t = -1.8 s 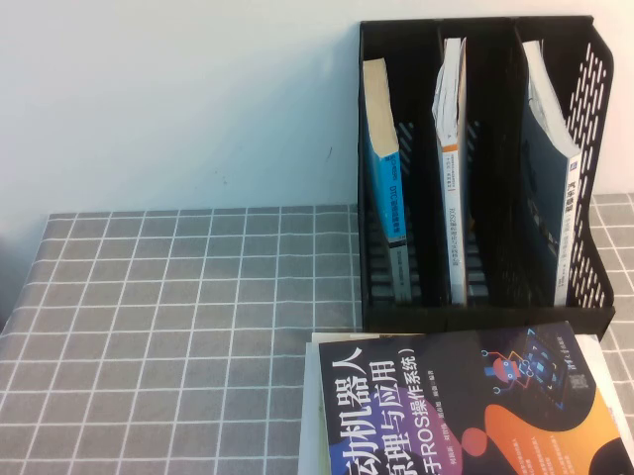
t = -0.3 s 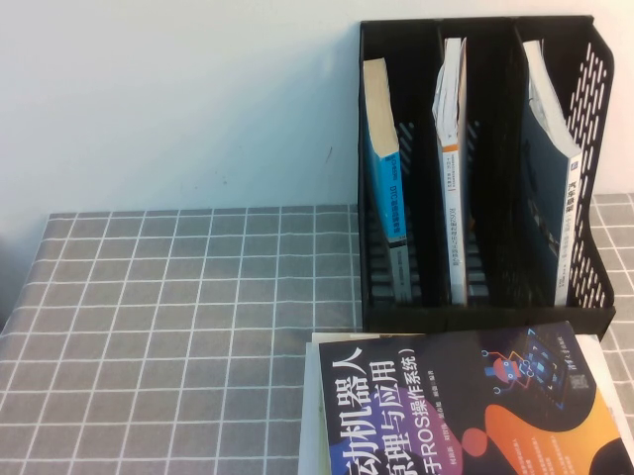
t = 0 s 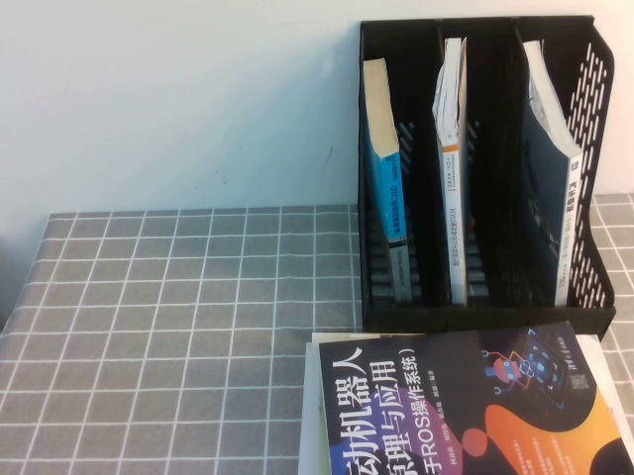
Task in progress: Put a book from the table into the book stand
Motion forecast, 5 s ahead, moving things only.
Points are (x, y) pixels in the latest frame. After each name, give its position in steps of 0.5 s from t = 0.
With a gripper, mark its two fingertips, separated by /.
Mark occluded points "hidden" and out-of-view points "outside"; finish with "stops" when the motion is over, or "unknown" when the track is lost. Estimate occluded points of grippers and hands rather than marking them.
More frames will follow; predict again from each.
dark book with orange and purple cover: (468, 420) (468, 420) (468, 420) (453, 420) (408, 422) (393, 420) (388, 418) (367, 236) (330, 51) (297, 8) (318, 9)
robot's left gripper: outside outside (199, 339)/(199, 339) (235, 371)/(255, 336) (274, 439)/(292, 397) (283, 434)/(290, 418) (280, 401)/(283, 392) (264, 196)/(267, 187) outside outside outside
robot's right gripper: outside outside outside (607, 399)/(607, 399) (538, 392)/(538, 392) (535, 396)/(535, 396) (540, 355)/(540, 355) (602, 263)/(602, 263) (592, 248)/(592, 248) (551, 206)/(551, 206) (474, 236)/(474, 236)

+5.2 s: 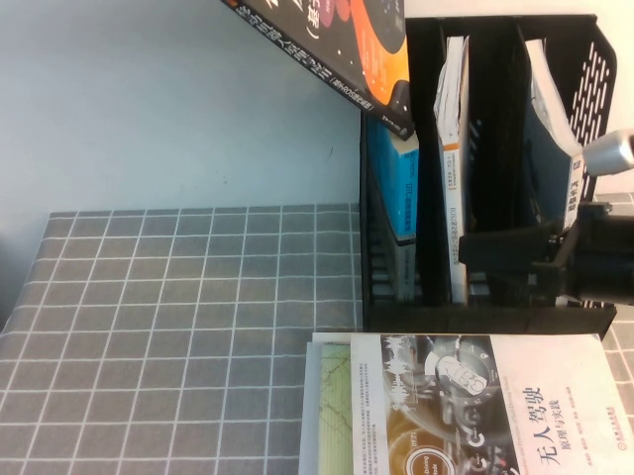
dark book with orange and purple cover: (327, 10) (339, 23) (356, 50) (351, 77) (376, 137) (394, 182) (404, 180) stops
bright blue and grey book: (395, 179) (397, 179) (394, 180) (383, 182) stops
robot's left gripper: outside outside outside outside (347, 25)/(360, 20) (372, 74)/(404, 70) outside outside (210, 166)/(210, 166) (202, 208)/(203, 208) (185, 227)/(185, 227)
robot's right gripper: (465, 236)/(465, 236) (415, 181)/(415, 181) (457, 132)/(457, 132) (474, 110)/(474, 110) (528, 18)/(528, 18) outside outside outside outside stops

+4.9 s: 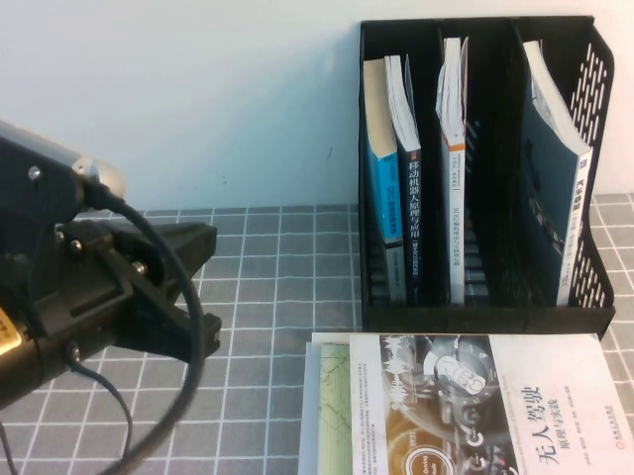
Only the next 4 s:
robot's left gripper: (212, 224)/(213, 225) outside outside outside outside outside outside outside outside

